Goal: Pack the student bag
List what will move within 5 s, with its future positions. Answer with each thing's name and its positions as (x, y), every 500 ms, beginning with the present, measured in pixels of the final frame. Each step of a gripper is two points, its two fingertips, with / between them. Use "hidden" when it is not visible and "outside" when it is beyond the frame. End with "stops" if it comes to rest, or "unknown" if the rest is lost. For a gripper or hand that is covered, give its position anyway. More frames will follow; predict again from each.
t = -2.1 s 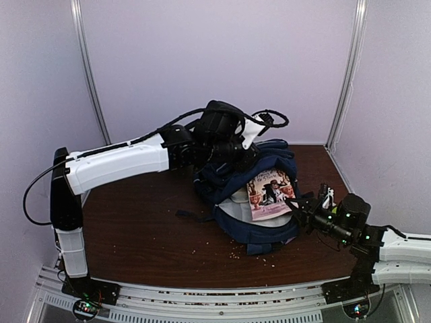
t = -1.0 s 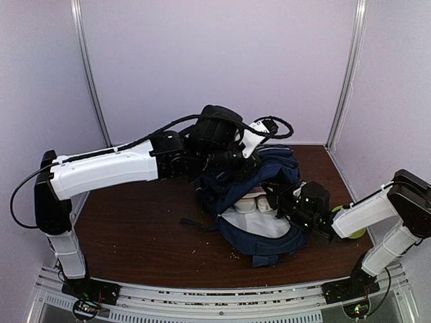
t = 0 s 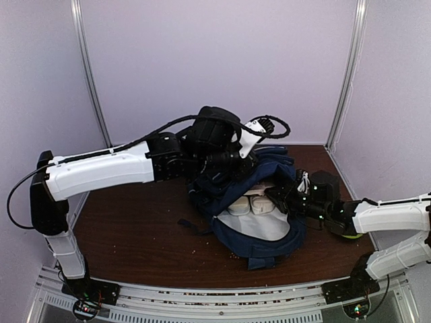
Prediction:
navy blue backpack: (248, 205) (247, 204) (245, 203) (244, 204) (240, 208) (222, 210) (182, 213) (176, 209) (169, 205) (164, 204) (158, 207)
pink paperback book: (256, 185) (253, 185) (248, 185) (244, 184) (239, 187) (215, 192) (170, 198) hidden hidden hidden hidden
beige oval case: (238, 203) (238, 203) (237, 203) (235, 203) (231, 206) (211, 211) (170, 219) hidden hidden hidden hidden
cream quilted pouch: (261, 199) (260, 198) (259, 197) (259, 196) (256, 199) (234, 202) (191, 204) hidden hidden hidden hidden
robot's left gripper: (255, 154)/(256, 156) (255, 157)/(256, 158) (244, 153)/(245, 154) (241, 155)/(242, 156) (232, 163)/(233, 164) (205, 163)/(206, 164) (153, 170)/(154, 171) (164, 191)/(166, 191) (180, 178)/(182, 178) (176, 182)/(177, 182) (158, 195)/(168, 198)
robot's right gripper: (266, 191)/(267, 194) (260, 190)/(260, 190) (253, 184)/(259, 192) (295, 196)/(307, 203) (280, 207)/(292, 212) (263, 196)/(264, 197) (208, 201)/(209, 201) (206, 207)/(218, 207) (262, 216)/(281, 214) (275, 225)/(298, 224) (269, 229)/(291, 229)

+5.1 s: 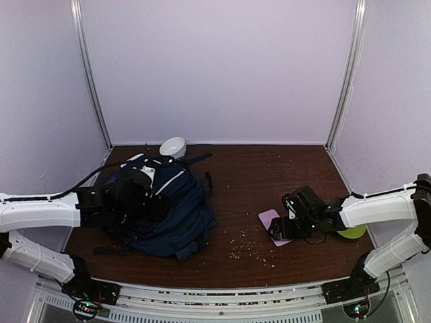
robot's left gripper: (152, 195)/(169, 200) (133, 190)/(160, 195) (132, 196)/(158, 202) (135, 196)/(162, 202) (141, 196)/(167, 203) (171, 180)/(196, 184) (193, 186)/(218, 192) (191, 190)/(216, 196) (191, 193)/(216, 198) (191, 197)/(215, 202) (191, 197)/(215, 202)
robot's right gripper: (268, 232)/(290, 231) (265, 234)/(289, 229) (267, 236)/(289, 229) (266, 237)/(285, 230) (268, 236)/(287, 231) (272, 232)/(286, 228) (273, 231)/(297, 226) (274, 229)/(297, 226) (264, 243)/(286, 236) (265, 243)/(286, 236) (266, 245)/(286, 239)

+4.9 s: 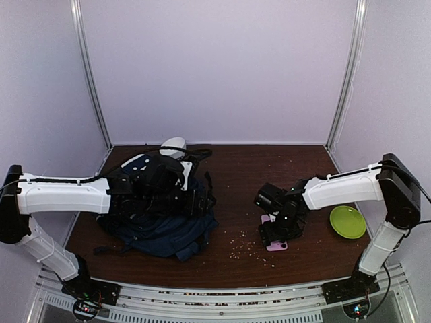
pink smartphone: (273, 232) (274, 233) (277, 233) (278, 233) (277, 235) (275, 236) (272, 237) (265, 240) (261, 243) stops
robot's left gripper: (191, 197)/(215, 201) (192, 197)/(215, 202) (198, 185)/(222, 189) (202, 182)/(227, 187) (222, 199)/(245, 205) (231, 209)/(253, 213) (233, 214)/(254, 217) (230, 225)/(250, 227) (235, 230)/(254, 230) (238, 232)/(253, 229) (239, 232)/(251, 229)
robot's right gripper: (265, 244)/(286, 238) (266, 243)/(286, 238) (272, 244)/(292, 238) (272, 243)/(292, 237) (272, 249)/(291, 243) (269, 248)/(288, 242) (268, 252)/(286, 245) (261, 256)/(277, 246) (256, 257)/(273, 246) stops

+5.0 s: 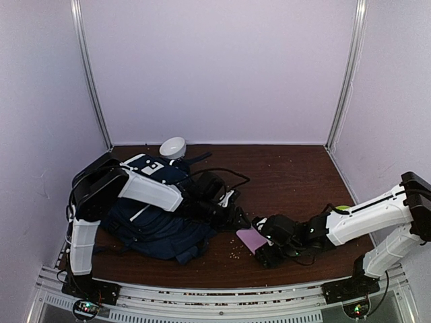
navy blue backpack: (157, 209) (153, 208) (148, 207) (145, 205) stops
pink smartphone: (259, 244) (259, 246) (257, 247) (256, 247) (262, 247) (263, 241) (261, 238) (261, 236) (260, 233) (258, 224) (248, 204)
robot's left gripper: (239, 232)/(251, 229) (238, 236)/(251, 232) (223, 233)/(241, 228) (217, 227)/(236, 221) (218, 224)/(237, 218) (229, 229)/(247, 222) (241, 227)/(253, 220) (247, 224)/(253, 219) (251, 225)/(253, 223) (252, 221)/(253, 220) (243, 164)/(245, 163)
robot's right gripper: (256, 257)/(272, 245) (249, 258)/(270, 243) (247, 255)/(267, 240) (247, 253)/(261, 241) (254, 251)/(270, 239) (254, 245)/(270, 234) (252, 242)/(268, 231) (252, 240)/(268, 229) (251, 237)/(267, 226) (249, 231)/(266, 219) (285, 175)/(304, 177)

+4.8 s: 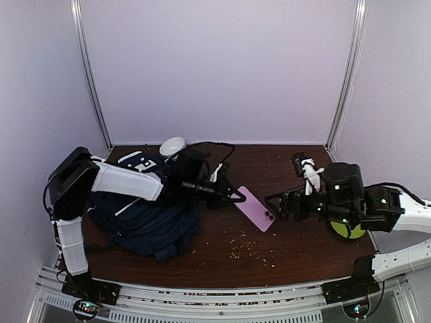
pink smartphone: (253, 209) (239, 194) (225, 180) (225, 179) (228, 182) (230, 183) (231, 184) (242, 186) (261, 189) (281, 192) (280, 196)
robot's left gripper: (244, 201)/(245, 200) (225, 146)/(228, 149) (226, 191)/(226, 193) (227, 187)/(227, 189) (232, 194)/(232, 196) (232, 194)/(233, 196) (231, 190)/(234, 199) (203, 164)/(222, 191) (174, 149)/(201, 174) (154, 199)/(174, 214) (158, 209)/(174, 222)
robot's right gripper: (266, 199)/(287, 192) (289, 158)/(302, 171) (257, 174)/(266, 190) (241, 179)/(247, 191) (228, 179)/(231, 187) (228, 174)/(229, 180) (231, 179)/(231, 181) (249, 151)/(250, 152) (290, 144)/(291, 146) (282, 191)/(283, 192) (279, 194)/(280, 194)

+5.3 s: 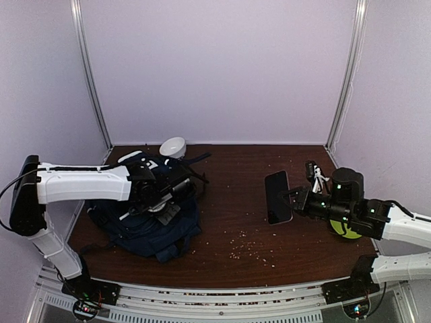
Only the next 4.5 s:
navy blue backpack: (145, 206) (168, 210) (185, 211) (189, 211) (189, 212) (188, 215) (188, 216) (188, 216) (189, 215) (191, 215)
pink smartphone: (278, 198) (266, 205) (239, 211) (217, 222) (208, 227) (208, 228) (208, 229) hidden hidden hidden
robot's left gripper: (162, 207)/(164, 209) (181, 181)/(184, 182) (207, 179)/(210, 179) (207, 181)/(209, 180) (207, 182)/(209, 182) (209, 190)/(212, 190) (213, 199)/(215, 199) (211, 202)/(228, 207) (183, 212)/(201, 226) (186, 220)/(205, 243)
robot's right gripper: (279, 196)/(280, 197) (269, 203)/(270, 204) (237, 210)/(238, 211) (219, 211)/(221, 215) (212, 200)/(225, 210) (238, 219)/(252, 222) (235, 211)/(251, 212) (243, 209)/(259, 210) (248, 220)/(263, 222) (251, 219)/(265, 221)

